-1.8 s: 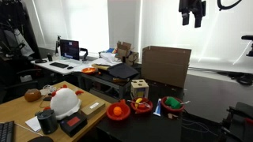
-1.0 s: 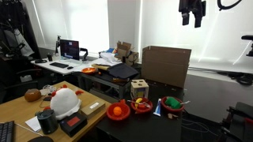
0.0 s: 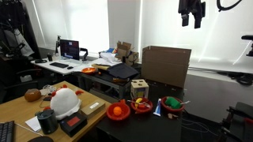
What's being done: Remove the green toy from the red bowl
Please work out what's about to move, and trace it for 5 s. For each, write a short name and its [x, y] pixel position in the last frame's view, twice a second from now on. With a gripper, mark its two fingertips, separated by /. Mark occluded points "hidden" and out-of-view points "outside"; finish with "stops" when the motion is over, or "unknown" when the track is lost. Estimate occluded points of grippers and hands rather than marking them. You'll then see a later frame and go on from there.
gripper: [196, 28]/[185, 26] [187, 38]/[176, 38] [177, 50]/[166, 52] [173, 51]/[165, 56] [179, 50]/[172, 55] [181, 54]/[174, 58] [175, 67]/[168, 71] [173, 80]/[165, 83] [177, 87]/[168, 88] [179, 92]/[170, 94] [180, 97]/[172, 99]

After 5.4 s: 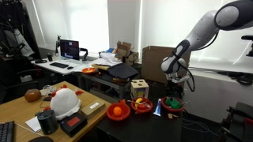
green plush toy: [173, 103] [173, 103] [173, 102] [173, 94] [177, 88] [180, 90] [179, 96] [176, 99] [175, 99] [174, 94] [172, 89]
red bowl: [172, 105] [172, 105] [172, 104] [173, 98] [176, 92] [179, 94] [179, 99] [176, 105] [175, 108] stops
metal fork: [180, 104] [180, 104] [179, 103] [177, 95] [178, 88] [181, 90] [180, 96] [177, 101] [175, 103] stops
gripper: [181, 98]/[172, 101] [180, 101]/[173, 103] [177, 102]/[175, 103] [176, 94]/[176, 95] [180, 88]/[179, 88] [184, 89]/[183, 90] [183, 96]/[182, 96] [179, 99]/[178, 100] [178, 98]/[177, 98] [177, 94]/[176, 94] [175, 86]/[175, 87]

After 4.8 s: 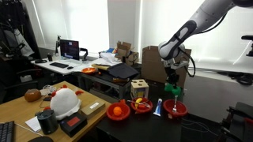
green plush toy: [173, 89] [170, 88] [167, 91] [162, 98] [165, 112] [165, 121] [163, 126] [162, 132] [160, 136] [162, 139] [164, 140]
gripper: [176, 88]/[176, 89] [173, 87]/[173, 87] [170, 89]/[170, 89] [165, 95]/[165, 96] [168, 110]/[168, 110] [172, 122]/[172, 123] [170, 126]/[170, 127] [166, 128]/[167, 129] [162, 134]/[162, 135] [166, 136]/[166, 137] [169, 140]/outside

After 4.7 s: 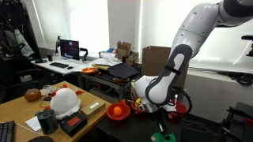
gripper: [167, 138]/[167, 139] [169, 139]/outside [163, 124]/[165, 134] [157, 106]/[156, 114] [151, 83]/[147, 89] [151, 68]/[145, 73] [159, 59]/[153, 65] [165, 48]/[159, 54] [167, 40]/[160, 46] [164, 40]/[156, 44] [161, 44]/[152, 46]

